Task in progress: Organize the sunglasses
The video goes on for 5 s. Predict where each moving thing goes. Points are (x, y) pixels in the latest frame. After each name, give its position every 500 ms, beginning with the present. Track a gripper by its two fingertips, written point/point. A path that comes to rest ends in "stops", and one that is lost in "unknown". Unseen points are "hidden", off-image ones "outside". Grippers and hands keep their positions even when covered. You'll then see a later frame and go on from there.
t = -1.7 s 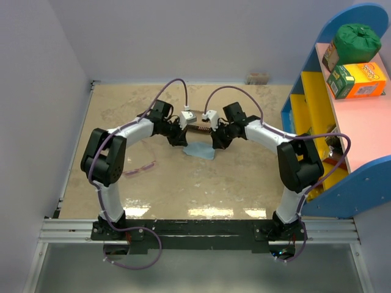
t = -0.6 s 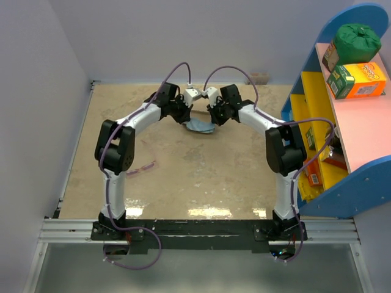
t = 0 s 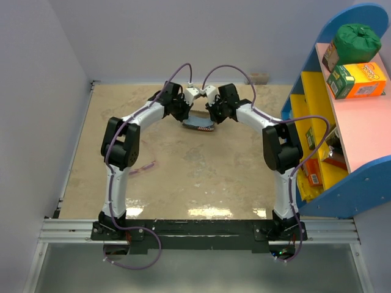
robot's left gripper: (188, 117)/(188, 117) (188, 117)/(188, 117) (189, 115)/(189, 115) (188, 115)/(188, 115) (188, 113)/(188, 113) (188, 113)/(188, 113) (187, 114)/(189, 115) (184, 109)/(193, 118) (173, 101)/(187, 112) (148, 107)/(163, 121) (139, 127)/(154, 140)
robot's right gripper: (212, 119)/(212, 119) (212, 117)/(212, 117) (212, 117)/(212, 117) (212, 118)/(212, 118) (212, 116)/(212, 116) (213, 115)/(213, 115) (212, 115)/(213, 114) (211, 114)/(217, 109) (217, 112)/(224, 104) (228, 147)/(240, 130) (228, 146)/(240, 129)

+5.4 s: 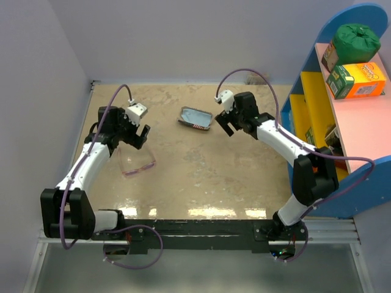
robot's left gripper: (129, 127)/(146, 139) (126, 129)/(144, 140) (128, 128)/(145, 139) (128, 129)/(145, 140) (129, 129)/(145, 141) (129, 129)/(146, 141) (129, 130)/(145, 141) (128, 133)/(144, 145) (121, 138)/(137, 153) (124, 150)/(137, 165) (127, 160)/(136, 172)
robot's right gripper: (228, 127)/(243, 113) (223, 110)/(238, 98) (217, 111)/(231, 99) (211, 119)/(223, 106) (208, 121)/(220, 107) (206, 121)/(218, 107) (203, 123)/(216, 108) (213, 146)/(223, 128) (213, 157)/(221, 139) stops

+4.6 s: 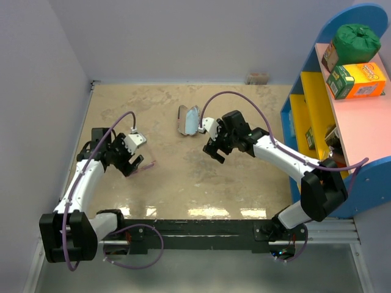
pink translucent sunglasses: (137, 162) (137, 162) (138, 162) (136, 160) (142, 161) (155, 164) (169, 160) (176, 165) (178, 162) stops
robot's left gripper: (125, 153)/(137, 168) (128, 162)/(134, 172) (130, 167)/(133, 171) (132, 169)/(132, 170) (136, 170)/(136, 170) (150, 173)/(150, 174) (162, 168)/(162, 169) (168, 174)/(168, 174) (167, 170)/(168, 170) stops
robot's right gripper: (212, 156)/(221, 138) (212, 156)/(220, 138) (212, 156)/(220, 138) (212, 156)/(220, 138) (212, 156)/(220, 138) (212, 156)/(220, 138) (206, 165)/(211, 148) (196, 156)/(199, 140) (195, 161)/(196, 155) (195, 161)/(193, 156) (190, 164)/(189, 160)

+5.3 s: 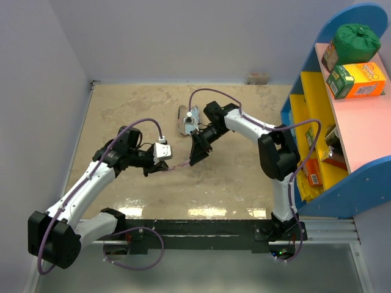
pink translucent sunglasses: (177, 159) (177, 159) (177, 159) (182, 159) (183, 161) (183, 164) (183, 167) (184, 171) (185, 171) (187, 166) (189, 164)
robot's left gripper: (168, 168)/(168, 168) (168, 165)/(169, 171) (164, 153)/(168, 173) (143, 137)/(156, 155) (138, 119)/(154, 137) (150, 122)/(164, 138) (165, 121)/(176, 139) (177, 129)/(184, 148) (182, 140)/(186, 160) (183, 144)/(187, 164) (176, 141)/(180, 161)
robot's right gripper: (190, 164)/(189, 162) (190, 163)/(189, 161) (191, 163)/(191, 160) (200, 168)/(200, 163) (202, 167)/(202, 160) (202, 169)/(201, 162) (204, 173)/(202, 166) (205, 176)/(202, 170) (206, 173)/(203, 167) (204, 168)/(203, 162) (204, 166)/(204, 161)

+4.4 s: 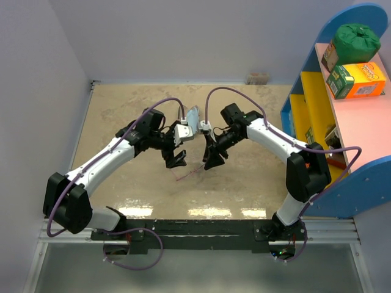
pink translucent sunglasses: (186, 167) (189, 164) (191, 162) stops
robot's left gripper: (183, 144)/(187, 164) (179, 142)/(182, 162) (162, 141)/(168, 161) (159, 153)/(166, 172) (153, 147)/(163, 166) (149, 144)/(160, 162) (148, 143)/(160, 161) (148, 144)/(160, 162) (147, 144)/(159, 161) (146, 144)/(158, 161) (142, 143)/(155, 159)
robot's right gripper: (204, 168)/(203, 162) (203, 166)/(204, 161) (207, 164)/(208, 158) (209, 166)/(211, 159) (198, 120)/(206, 112) (190, 113)/(201, 107) (192, 112)/(204, 108) (194, 113)/(207, 107) (192, 109)/(205, 103) (198, 122)/(207, 110) (195, 169)/(197, 155)

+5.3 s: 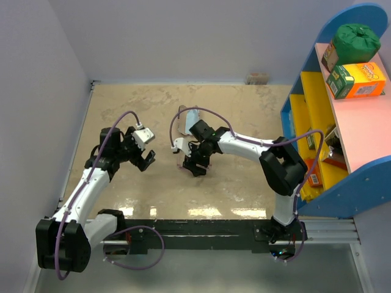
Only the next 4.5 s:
robot's left gripper: (142, 143)/(155, 159) (142, 143)/(155, 159) (142, 144)/(155, 160) (143, 145)/(156, 161) (144, 146)/(156, 161) (144, 146)/(156, 162) (143, 146)/(156, 162) (143, 145)/(155, 161) (147, 137)/(159, 153) (159, 137)/(169, 154)
robot's right gripper: (195, 175)/(196, 162) (195, 173)/(196, 165) (194, 173)/(194, 168) (193, 168)/(193, 168) (193, 169)/(193, 168) (193, 169)/(193, 169) (195, 169)/(195, 168) (197, 166)/(197, 166) (198, 171)/(198, 171) (197, 171)/(197, 171)

